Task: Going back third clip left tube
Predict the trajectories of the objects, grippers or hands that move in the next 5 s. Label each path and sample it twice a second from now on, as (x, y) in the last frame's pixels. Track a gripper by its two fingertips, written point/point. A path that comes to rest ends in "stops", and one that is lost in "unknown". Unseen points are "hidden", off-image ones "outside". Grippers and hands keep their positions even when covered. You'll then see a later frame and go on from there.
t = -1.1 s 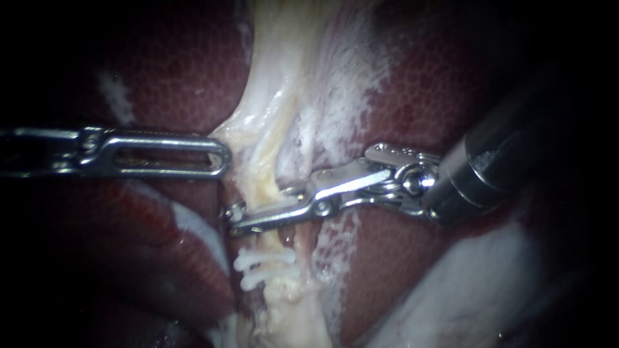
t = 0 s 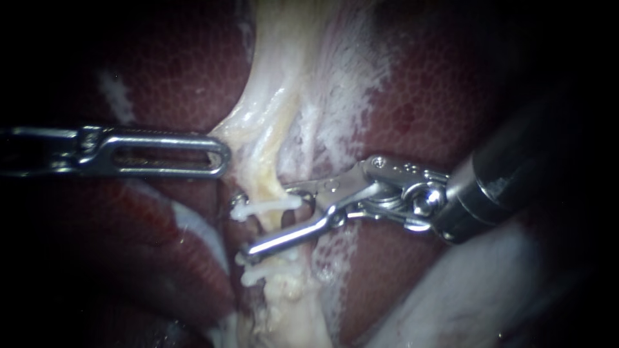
white surgical clip: (266, 206) (276, 201) (274, 205) (267, 207) (259, 216) (266, 209) (266, 206) (267, 207) (266, 207) (270, 207) (281, 205)
pale gallbladder neck and duct: (266, 159) (268, 158) (268, 158) (266, 159) (264, 162) (266, 161) (266, 159) (266, 159) (266, 159) (270, 159) (280, 159)
left gripper: (228, 152)/(227, 161) (230, 152)/(229, 161) (229, 153)/(228, 162) (227, 154)/(226, 163) (230, 153)/(229, 162) (230, 153)/(229, 163) (228, 154)/(227, 163) (227, 154)/(227, 163) (229, 154)/(228, 163) (235, 153)/(234, 162) (253, 153)/(252, 162)
right gripper: (235, 201)/(243, 253) (244, 192)/(259, 253) (248, 191)/(267, 252) (237, 198)/(251, 263) (223, 210)/(239, 275) (234, 202)/(253, 266) (267, 190)/(288, 253) (319, 178)/(336, 242) (366, 145)/(376, 213) (382, 154)/(395, 225) (381, 155)/(394, 226)

